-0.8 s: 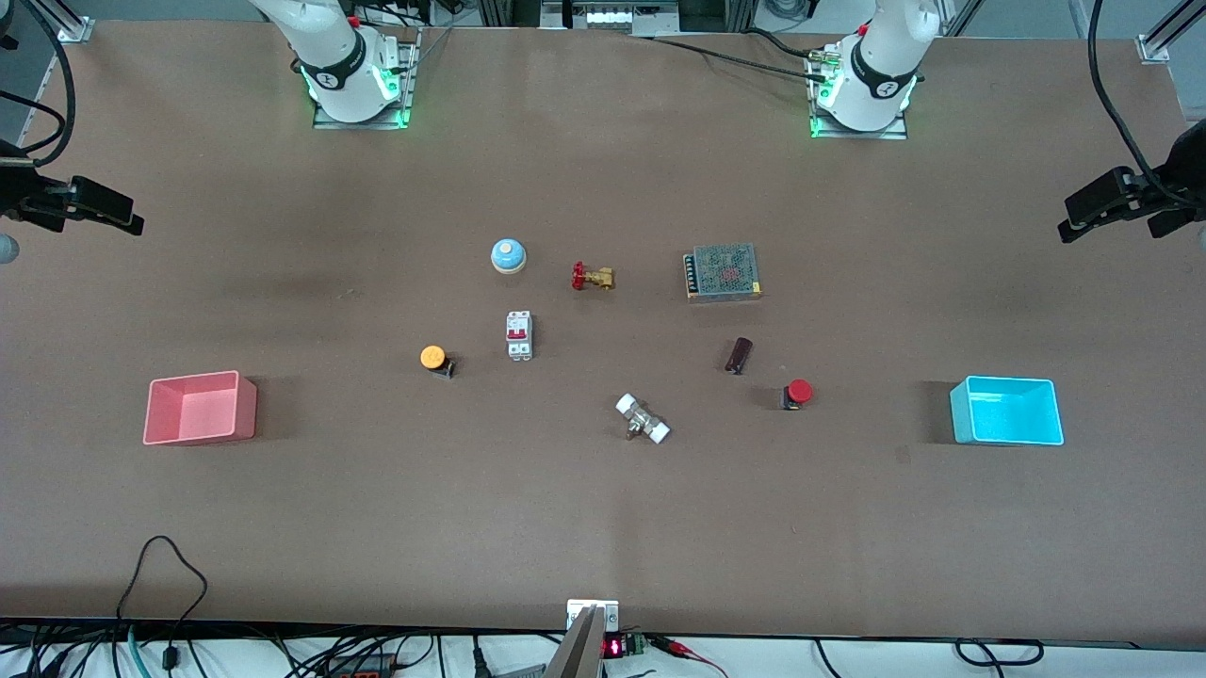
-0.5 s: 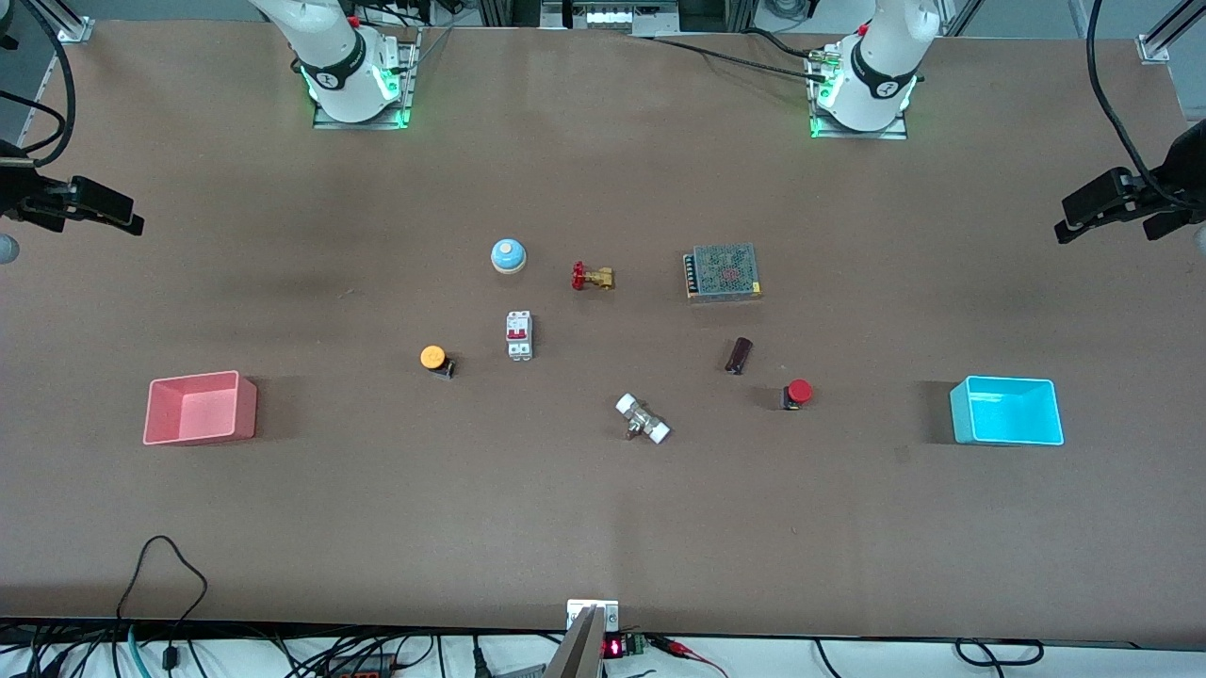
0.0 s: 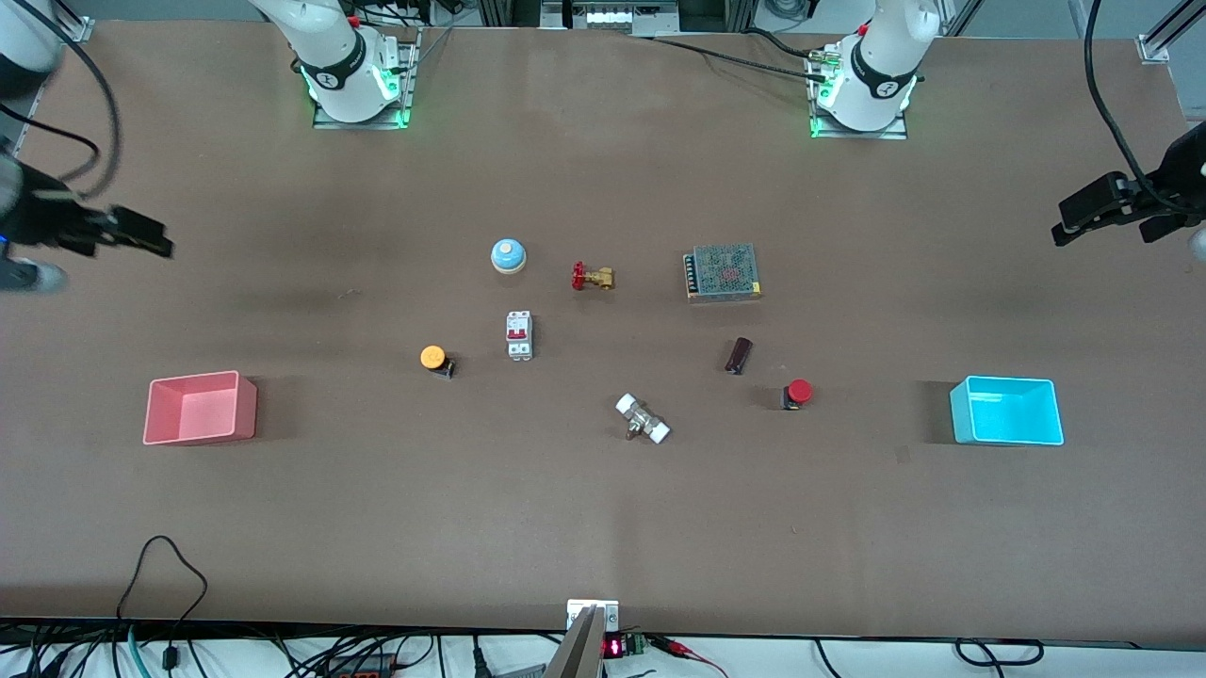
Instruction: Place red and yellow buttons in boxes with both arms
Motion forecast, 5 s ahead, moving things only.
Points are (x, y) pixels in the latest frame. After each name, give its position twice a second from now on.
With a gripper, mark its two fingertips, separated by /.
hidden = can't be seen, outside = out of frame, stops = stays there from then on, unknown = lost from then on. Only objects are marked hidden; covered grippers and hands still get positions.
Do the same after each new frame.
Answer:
yellow push button: (437, 360) (437, 360) (437, 360) (437, 360) (437, 360) (437, 360) (437, 360) (437, 360) (439, 362) (426, 375) (332, 393)
red push button: (797, 394) (797, 394) (797, 394) (797, 394) (797, 394) (797, 394) (796, 394) (823, 399) (904, 413) (989, 421) (1024, 419)
robot's left gripper: (1057, 238)/(1139, 235) (998, 274)/(1071, 274) (892, 354)/(954, 355) (811, 396)/(865, 393) (778, 396)/(829, 392) (775, 392)/(822, 388) (783, 390)/(810, 388) (799, 396)/(822, 393) (895, 407)/(919, 402) (992, 414)/(1016, 410) (1029, 414)/(1053, 411)
robot's right gripper: (96, 251)/(166, 252) (239, 340)/(301, 333) (347, 355)/(405, 347) (396, 358)/(449, 352) (398, 364)/(450, 360) (405, 362)/(456, 364) (407, 358)/(456, 367) (410, 357)/(457, 367) (422, 360)/(448, 366) (424, 371)/(445, 376) (319, 398)/(343, 403)

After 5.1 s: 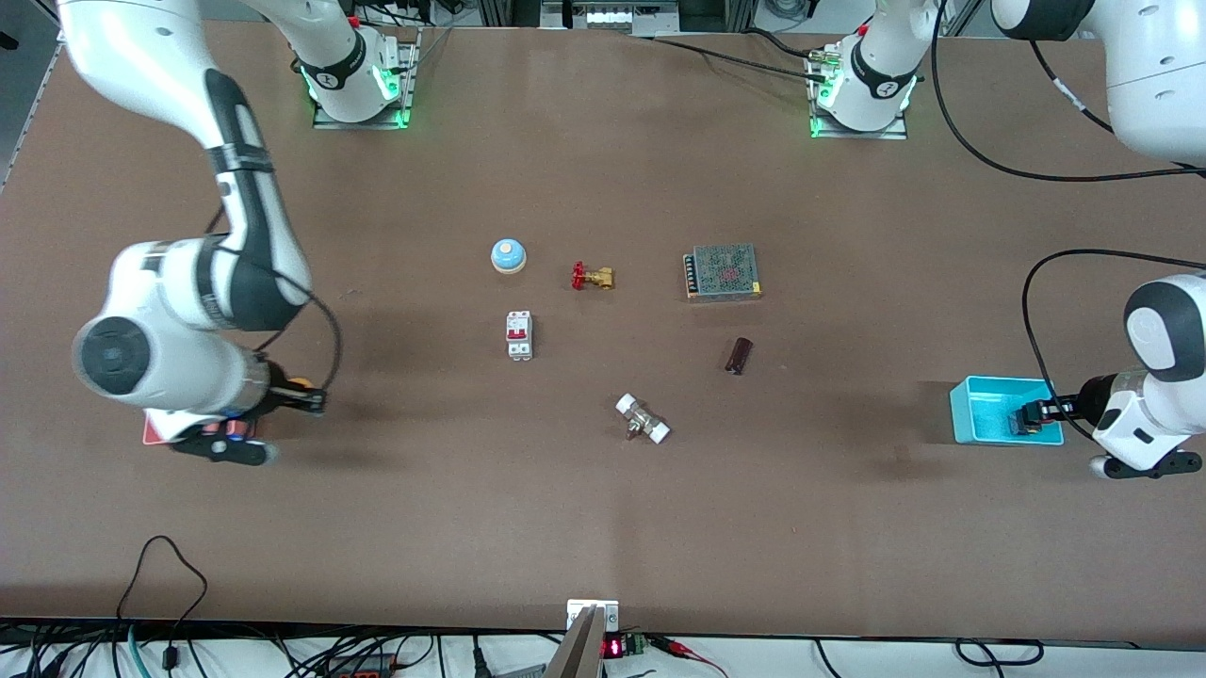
yellow push button: (307, 395) (196, 394) (190, 401) (192, 407) stops
robot's left gripper: (1026, 413)/(1050, 411) (1006, 410)/(1031, 407) (997, 417)/(1039, 414) (992, 442)/(1053, 441) (1025, 393)/(1094, 392) (1071, 337)/(1147, 336) (1062, 298)/(1140, 299) (1057, 255)/(1137, 256) (1070, 235)/(1153, 233) stops
robot's right gripper: (292, 399)/(316, 403) (183, 401)/(209, 399) (175, 409)/(200, 406) (178, 415)/(202, 412) (181, 417)/(205, 414) (189, 416)/(212, 412) (173, 421)/(222, 414) (136, 408)/(193, 400) (81, 353)/(147, 343) (71, 295)/(138, 294) (49, 247)/(125, 251)

